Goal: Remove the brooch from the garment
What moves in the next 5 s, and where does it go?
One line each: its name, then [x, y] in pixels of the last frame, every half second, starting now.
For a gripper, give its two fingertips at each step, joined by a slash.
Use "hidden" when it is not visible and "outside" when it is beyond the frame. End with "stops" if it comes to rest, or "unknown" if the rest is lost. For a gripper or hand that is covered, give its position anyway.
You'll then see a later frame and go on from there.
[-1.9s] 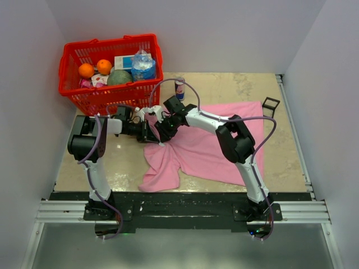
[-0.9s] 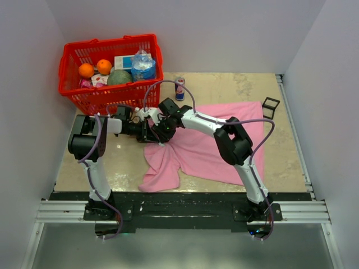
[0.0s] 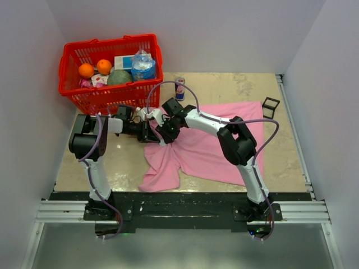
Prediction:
small round brooch: [163, 143] [163, 142] [164, 140] [166, 136] hidden [173, 130] [176, 138] [179, 150] [183, 152] [186, 152] [186, 152]
robot's left gripper: [160, 141]/[160, 141] [159, 141]/[159, 141] [162, 137]/[162, 137] [163, 135]/[163, 135] [168, 130]/[168, 130] [171, 129]/[171, 129] [174, 137]/[174, 137] [177, 150]/[177, 150] [180, 148]/[180, 148] stops
robot's right gripper: [167, 143]/[168, 139] [169, 142]/[171, 139] [171, 142]/[172, 141] [170, 142]/[170, 142] [172, 142]/[172, 142] [175, 129]/[182, 119] [186, 131]/[192, 123] [193, 141]/[198, 135] [185, 150]/[190, 144] stops

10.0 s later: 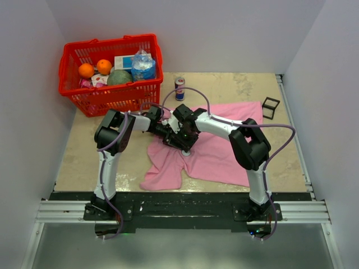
robot's left gripper: [183, 149]/[183, 149] [184, 149]/[184, 149] [184, 149]/[184, 149] [183, 149]/[183, 149] [179, 144]/[181, 145] [157, 139]/[161, 141] [163, 151]/[165, 155] [162, 155]/[163, 157] [162, 154]/[163, 156] [164, 160]/[165, 162] [161, 160]/[162, 161]
robot's right gripper: [187, 151]/[190, 147] [189, 146]/[191, 144] [189, 144]/[191, 142] [192, 136]/[194, 133] [192, 142]/[193, 140] [185, 143]/[187, 139] [182, 150]/[187, 141] [183, 150]/[186, 145] [188, 145]/[191, 141] [184, 149]/[188, 141] [179, 148]/[183, 139]

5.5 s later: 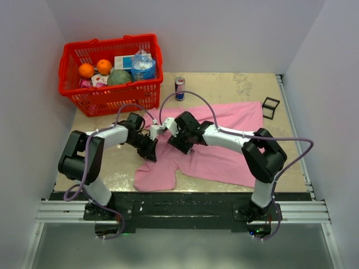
small round brooch: [187, 150] hidden hidden hidden [192, 142] [192, 142] [192, 144] [192, 140] [183, 123] [186, 125] [231, 103]
robot's left gripper: [156, 160]/[156, 160] [165, 153]/[165, 153] [165, 156]/[165, 156] [164, 155]/[165, 155] [164, 155]/[164, 155] [162, 152]/[165, 154] [162, 150]/[165, 153] [167, 142]/[169, 145] [176, 120]/[178, 124] [179, 116]/[180, 120] [179, 117]/[180, 120]
robot's right gripper: [181, 150]/[186, 140] [184, 155]/[187, 146] [183, 156]/[187, 147] [186, 150]/[189, 144] [195, 142]/[198, 137] [192, 143]/[196, 138] [191, 143]/[194, 140] [192, 138]/[192, 138] [184, 120]/[184, 120] [184, 123]/[184, 123] [231, 101]/[231, 101]

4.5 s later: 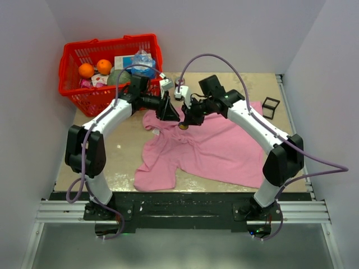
small round brooch: [183, 126] [229, 103] [251, 104] [261, 102] [251, 100] [239, 101] [231, 104] hidden hidden hidden hidden
pink t-shirt: [203, 145] [203, 145] [203, 145] [203, 146] [196, 147] [192, 149] stops
robot's left gripper: [179, 116]/[180, 119] [179, 117]/[180, 120] [180, 113]/[182, 117] [179, 136]/[181, 138] [158, 143]/[160, 146] [188, 93]/[191, 99] [217, 97]/[218, 102] [215, 107]/[217, 111] [205, 119]/[207, 123] [199, 127]/[202, 132] [196, 130]/[200, 134]
robot's right gripper: [184, 123]/[184, 123] [227, 102]/[227, 102] [259, 100]/[259, 100] [262, 101]/[262, 101] [255, 98]/[255, 98] [244, 93]/[244, 93] [234, 102]/[234, 102] [264, 92]/[264, 92] [278, 110]/[278, 110] [270, 114]/[270, 114] [269, 109]/[269, 110]

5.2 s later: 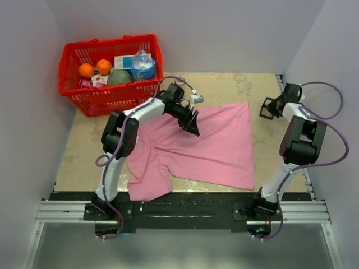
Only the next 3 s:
robot's right gripper: [269, 109]/[269, 109] [270, 108]/[270, 108] [270, 109]/[270, 109] [270, 109]/[271, 109] [269, 107]/[272, 111] [269, 108]/[275, 114] [273, 102]/[284, 109]

